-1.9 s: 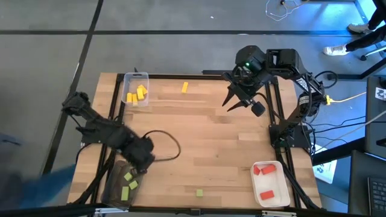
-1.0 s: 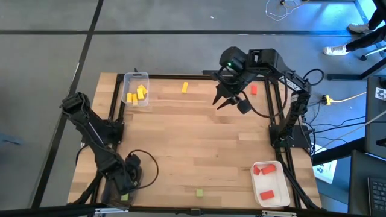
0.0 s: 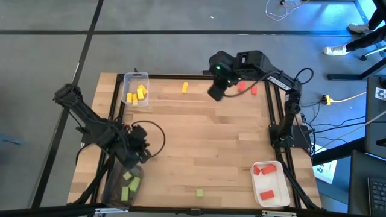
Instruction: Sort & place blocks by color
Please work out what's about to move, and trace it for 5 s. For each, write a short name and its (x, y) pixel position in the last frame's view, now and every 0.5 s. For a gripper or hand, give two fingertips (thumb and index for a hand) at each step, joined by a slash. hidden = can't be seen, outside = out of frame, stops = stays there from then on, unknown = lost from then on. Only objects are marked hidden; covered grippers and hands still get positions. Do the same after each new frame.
hand on the right: outside outside outside outside outside (244, 209)/(254, 208) (244, 209)/(254, 207) (243, 209)/(253, 207) (239, 212)/(248, 210) (237, 210)/(247, 209) (237, 205)/(247, 205)
robot's left gripper: (147, 142)/(149, 144) (150, 119)/(152, 122) (151, 91)/(153, 94) (157, 77)/(159, 79) (153, 72)/(155, 75) (153, 72)/(154, 74) (153, 72)/(155, 75) (153, 72)/(155, 75) (151, 70)/(153, 73) stops
robot's right gripper: (215, 85)/(218, 82) (225, 80)/(230, 78) (235, 80)/(236, 79) (236, 84)/(239, 83) (237, 84)/(244, 85) (240, 86)/(246, 88) (240, 85)/(246, 87) (239, 86)/(245, 88) (237, 88)/(242, 90) (235, 88)/(241, 91) (237, 83)/(242, 87)

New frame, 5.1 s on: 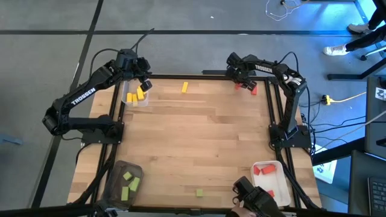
hand on the right: (237, 204)/(247, 204) (238, 204)/(247, 204) (233, 205)/(243, 205) (230, 206)/(240, 207) (231, 208)/(241, 209) (240, 209)/(250, 208) (250, 209)/(260, 208) (259, 210)/(270, 208) (256, 213)/(267, 211) outside outside
robot's left gripper: (150, 69)/(151, 72) (150, 69)/(151, 72) (151, 69)/(152, 72) (151, 69)/(152, 72) (151, 70)/(152, 72) (153, 71)/(154, 74) (155, 73)/(157, 76) stops
robot's right gripper: (237, 83)/(242, 87) (239, 86)/(244, 89) (237, 89)/(242, 91) (229, 85)/(234, 88) (225, 83)/(230, 86) (231, 76)/(237, 78) (240, 76)/(246, 75) (243, 86)/(247, 82) (243, 88)/(247, 84) (236, 92)/(239, 88) (225, 102)/(228, 97)

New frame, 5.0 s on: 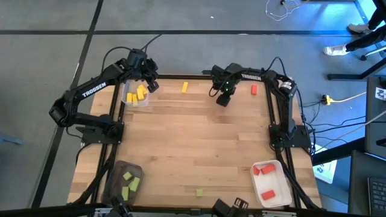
robot's left gripper: (157, 73)/(159, 76) (157, 73)/(159, 76) (164, 80)/(164, 83) (166, 80)/(166, 84) (166, 79)/(166, 83) stops
robot's right gripper: (225, 102)/(228, 97) (217, 92)/(223, 91) (217, 97)/(223, 98) (213, 94)/(219, 96) (212, 93)/(217, 96) (222, 93)/(228, 96) (222, 100)/(228, 102) stops

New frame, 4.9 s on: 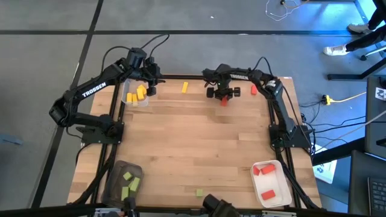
red block: (224, 101) (221, 101) (219, 104) (240, 126) (260, 147) (279, 167) (276, 173) (264, 183) stops
robot's left gripper: (165, 77)/(165, 81) (165, 77)/(165, 81) (168, 81)/(168, 84) (168, 81)/(167, 84) (169, 83)/(169, 86) (174, 80)/(174, 83) (177, 80)/(177, 84) (177, 82)/(177, 85) (175, 76)/(176, 79) (170, 72)/(171, 75) (170, 72)/(172, 75)
robot's right gripper: (223, 101)/(227, 101) (219, 103)/(223, 102) (214, 107)/(218, 105) (212, 127)/(216, 125) (244, 151)/(250, 149) (274, 170)/(279, 167) (271, 175)/(275, 172) (267, 177)/(275, 171) (249, 146)/(258, 143) (234, 98)/(242, 99) (251, 80)/(260, 83)

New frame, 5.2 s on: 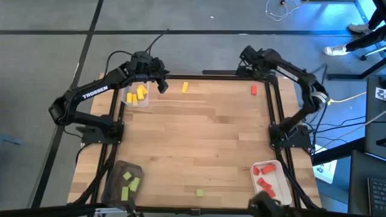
hand on the right: outside outside (255, 207)/(265, 205) (256, 206)/(267, 204) (258, 204)/(270, 203) (254, 198)/(264, 200) (254, 189)/(264, 194) (255, 189)/(265, 193) (256, 192)/(267, 193) (256, 195)/(269, 193) (259, 195)/(272, 193)
robot's right gripper: (248, 79)/(257, 81) (247, 88)/(255, 89) (246, 88)/(254, 89) (247, 87)/(255, 89) (245, 88)/(252, 90) (249, 87)/(254, 91) (253, 88)/(254, 93) (248, 82)/(250, 89) (244, 74)/(249, 80) (250, 72)/(258, 74) (247, 73)/(255, 74)

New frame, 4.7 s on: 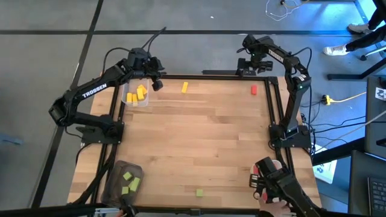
hand on the right: (258, 195)/(270, 193) (260, 195)/(273, 192) (261, 198)/(273, 194) (248, 207)/(261, 205) outside outside outside outside outside outside outside
robot's left gripper: (165, 69)/(166, 72) (165, 69)/(166, 72) (165, 68)/(167, 70) (167, 69)/(168, 72) (176, 72)/(178, 73) (178, 83)/(180, 84) (181, 85)/(183, 85) stops
robot's right gripper: (250, 72)/(258, 73) (250, 73)/(258, 75) (246, 77)/(253, 79) (232, 84)/(239, 84) (218, 78)/(224, 74) (209, 61)/(213, 55) (212, 62)/(215, 55) (221, 68)/(224, 61) (222, 77)/(225, 70) stops

